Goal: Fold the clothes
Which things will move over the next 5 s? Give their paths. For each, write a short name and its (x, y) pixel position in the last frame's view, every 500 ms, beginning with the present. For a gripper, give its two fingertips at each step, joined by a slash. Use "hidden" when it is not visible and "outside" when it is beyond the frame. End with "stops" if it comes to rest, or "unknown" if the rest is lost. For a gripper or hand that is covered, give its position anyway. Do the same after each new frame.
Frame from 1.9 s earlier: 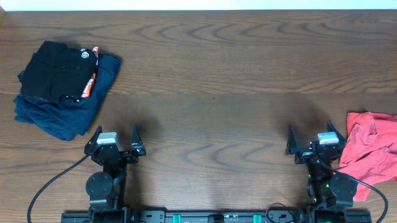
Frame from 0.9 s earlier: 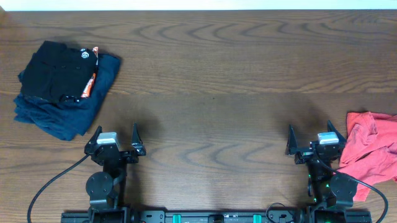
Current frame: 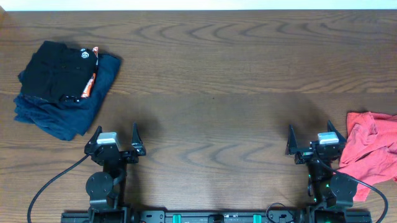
red T-shirt: (373, 152) (373, 152) (373, 152) (373, 152) (373, 152) (373, 152) (373, 152) (372, 152) (369, 152) (367, 152) (362, 147)
robot's left gripper: (103, 127)/(135, 124) (103, 127)/(135, 124) (103, 127)/(135, 124) (103, 127)/(136, 124) (110, 130)/(140, 128) (108, 119)/(139, 115) stops
robot's right gripper: (290, 125)/(326, 122) (290, 125)/(326, 122) (290, 125)/(326, 122) (291, 124)/(327, 120) (295, 125)/(328, 125) (303, 117)/(336, 122) (335, 109)/(367, 124) (368, 129)/(387, 147) (366, 124)/(369, 127) (363, 126)/(368, 130) (337, 112)/(337, 112)

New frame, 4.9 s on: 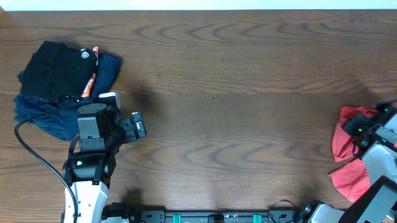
red T-shirt: (367, 151) (341, 129) (327, 124) (312, 119) (314, 120) (314, 120) (314, 120) (288, 113) (255, 106) (245, 104) (245, 104)
robot's left gripper: (111, 120)/(141, 115) (111, 120)/(141, 115) (111, 120)/(141, 115) (118, 114)/(147, 108) (183, 112)/(209, 114) (232, 126)/(254, 126) (254, 126)/(270, 122) (237, 116)/(237, 116) (138, 59)/(157, 44) (179, 125)/(203, 115) (218, 138)/(239, 134)
robot's right gripper: (354, 121)/(354, 121) (251, 95)/(251, 95) (268, 47)/(290, 51) (290, 93)/(321, 100) (330, 99)/(360, 115) (328, 100)/(357, 116) (325, 99)/(354, 115) (324, 100)/(354, 115) (323, 102)/(352, 116) stops

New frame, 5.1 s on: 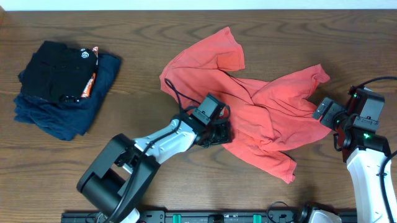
red T-shirt: (245, 104) (236, 104) (234, 104) (234, 104) (232, 102) (233, 102) (233, 102) (233, 103) (232, 103) (233, 102) (236, 103)
robot's left gripper: (222, 138)/(234, 136) (177, 111)/(180, 110) (149, 132)/(173, 123) (152, 134)/(176, 127) (155, 128)/(178, 120) (152, 135)/(176, 127) (150, 146)/(176, 138) (157, 152)/(184, 149) (172, 156)/(173, 156) (149, 125)/(150, 125) (174, 127)/(176, 127)
robot's right gripper: (321, 104)/(350, 118) (321, 104)/(350, 118) (312, 127)/(336, 141) (299, 146)/(319, 160) (324, 116)/(327, 118) (324, 127)/(335, 136) (306, 123)/(317, 131) (299, 129)/(311, 137) (301, 132)/(314, 140) (303, 142)/(316, 149) (310, 140)/(324, 148)

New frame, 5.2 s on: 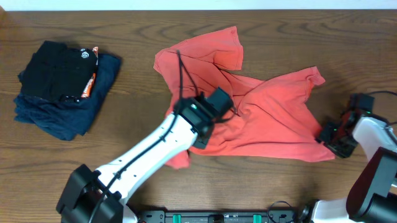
red T-shirt: (238, 104) (241, 106) (243, 108) (244, 110) (245, 110) (248, 105) (252, 98) (255, 99) stops
robot's left gripper: (182, 130)/(195, 136) (170, 128)/(190, 132) (145, 106)/(169, 101) (160, 88)/(179, 82) (173, 83)/(188, 77) (167, 78)/(168, 78) (142, 59)/(160, 55) (174, 117)/(190, 115) (190, 128)/(191, 128) (183, 99)/(186, 99) (180, 106)/(188, 107)
robot's right gripper: (320, 142)/(334, 151) (331, 146)/(345, 157) (324, 125)/(337, 136) (306, 116)/(321, 123) (290, 128)/(304, 133) (313, 122)/(327, 129) (323, 119)/(337, 126) (323, 119)/(338, 126) stops

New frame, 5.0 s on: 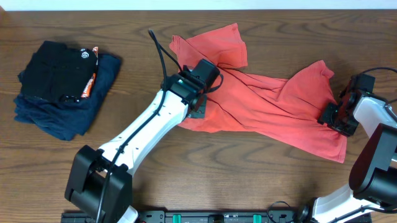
red T-shirt: (255, 97) (253, 96) (253, 96) (251, 97) (250, 99) (249, 101) (249, 101) (248, 101) (243, 95) (238, 91) (240, 101)
robot's left gripper: (180, 106)/(188, 107) (152, 93)/(172, 95) (161, 104)/(181, 106) (166, 119)/(166, 119) (159, 117)/(160, 117) (161, 117)/(161, 117) (161, 117)/(161, 117) (160, 120)/(161, 120) (151, 112)/(152, 112) (132, 92)/(133, 92) (114, 68)/(115, 68)
robot's right gripper: (322, 122)/(337, 129) (322, 122)/(337, 130) (322, 122)/(337, 130) (322, 123)/(337, 131) (321, 134)/(336, 144) (319, 146)/(333, 159) (326, 158)/(337, 173) (333, 161)/(333, 161) (364, 122)/(364, 122) (392, 102)/(392, 102) outside

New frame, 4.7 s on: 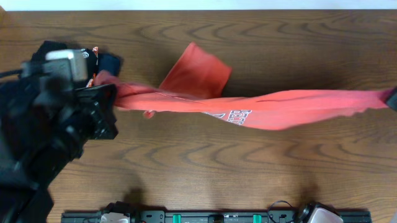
red T-shirt: (236, 97) (243, 104) (251, 47) (251, 45) (248, 63) (242, 96) (239, 97) (239, 90) (238, 85) stops
robot's left gripper: (112, 84)/(113, 83) (131, 44)/(132, 44) outside outside (154, 99)/(155, 99) (155, 160)/(155, 160) (153, 156)/(154, 156) (155, 120)/(156, 120) (152, 103)/(153, 103) (149, 95)/(160, 89) (148, 118)/(164, 108)
robot's right gripper: outside (382, 60)/(382, 60) outside outside (355, 111)/(355, 111) (344, 150)/(344, 150) (349, 140)/(349, 140) (346, 115)/(346, 115) (346, 105)/(346, 105) (339, 91)/(347, 97) (336, 108)/(347, 115)

